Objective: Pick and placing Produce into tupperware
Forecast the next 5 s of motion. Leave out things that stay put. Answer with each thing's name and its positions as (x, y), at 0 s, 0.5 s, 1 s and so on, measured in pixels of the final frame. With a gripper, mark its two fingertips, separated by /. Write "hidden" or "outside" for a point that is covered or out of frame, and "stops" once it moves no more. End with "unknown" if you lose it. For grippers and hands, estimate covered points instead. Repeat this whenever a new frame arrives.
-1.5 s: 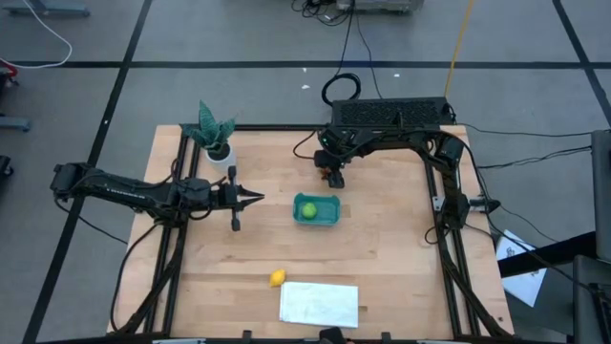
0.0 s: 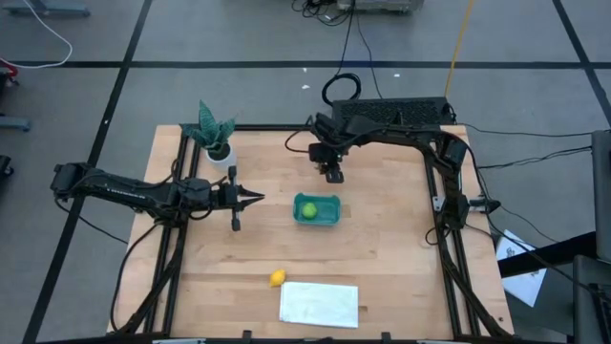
robot's right gripper: (321, 173)/(320, 166) (319, 188)/(317, 181) (321, 203)/(317, 197) (322, 197)/(319, 191) (323, 206)/(318, 199) (321, 202)/(318, 196) (321, 208)/(317, 201) (324, 212)/(320, 205) (326, 208)/(323, 201) (327, 213)/(324, 207) (326, 214)/(322, 207)

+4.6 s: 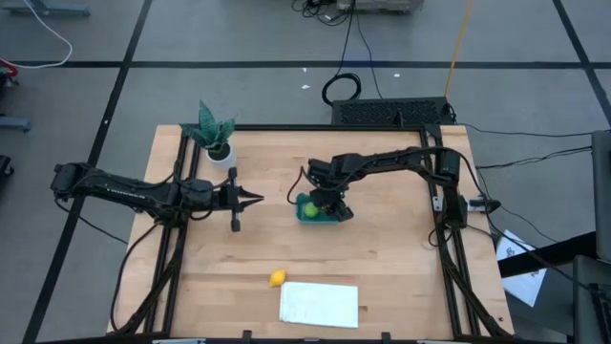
robot's right gripper: (327, 214)/(323, 208) (326, 214)/(322, 207) (325, 216)/(320, 205) (326, 213)/(321, 202) (321, 198)/(318, 189) (320, 183)/(320, 183) (326, 188)/(326, 188) (329, 192)/(329, 192) (328, 194)/(328, 194) (325, 187)/(325, 187) (319, 178)/(319, 178)

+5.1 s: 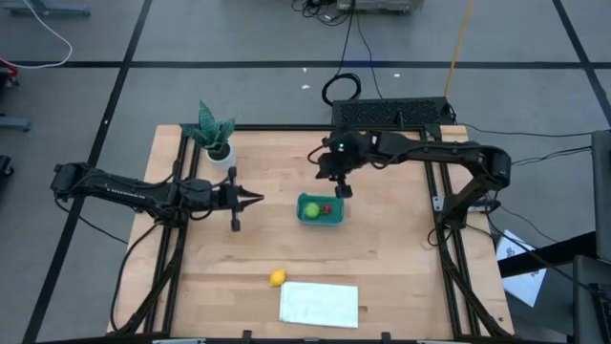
robot's left gripper: (264, 196)/(265, 198) (264, 194)/(264, 196) (264, 194)/(264, 196) (264, 194)/(265, 195) (264, 194)/(265, 195) (264, 194)/(265, 195) (265, 203)/(265, 205) (267, 215)/(267, 217) (271, 232)/(270, 247) (277, 260)/(273, 280) (275, 272)/(277, 290)
robot's right gripper: (317, 177)/(317, 177) (322, 166)/(322, 166) (367, 157)/(367, 157) (377, 176)/(377, 176) (381, 188)/(381, 188) (380, 183)/(380, 183) (379, 184)/(379, 184) (379, 185)/(379, 185) (378, 187)/(378, 187) stops

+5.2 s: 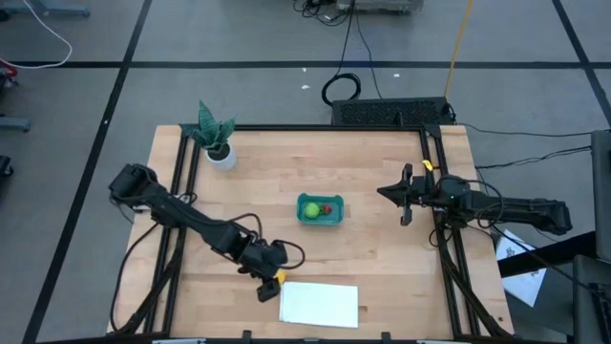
yellow lemon: (278, 278) (278, 278) (278, 278) (278, 278) hidden hidden hidden hidden hidden hidden (271, 226)
robot's left gripper: (277, 272)/(281, 290) (278, 271)/(280, 290) (272, 258)/(279, 275) (270, 262)/(278, 282) (275, 264)/(283, 284) (274, 267)/(282, 287) (275, 266)/(283, 286) (277, 270)/(281, 281) (277, 270)/(280, 281) (281, 263)/(283, 275) (277, 232)/(279, 245)

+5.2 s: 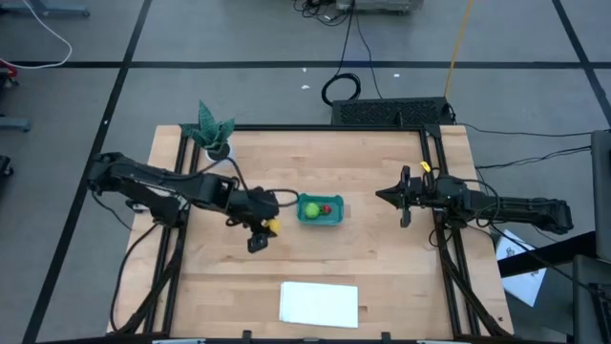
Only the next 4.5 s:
yellow lemon: (271, 226) (270, 208) (264, 178) (293, 176) (314, 178) (321, 184) (321, 192) (322, 199) (326, 201) (324, 204)
robot's left gripper: (276, 222)/(277, 235) (277, 202)/(276, 216) (270, 171)/(270, 186) (303, 169)/(303, 181) (322, 174)/(320, 185) (327, 184)/(324, 194) (325, 192)/(322, 201) (326, 197)/(321, 208) (332, 199)/(325, 209) (329, 203)/(322, 213)

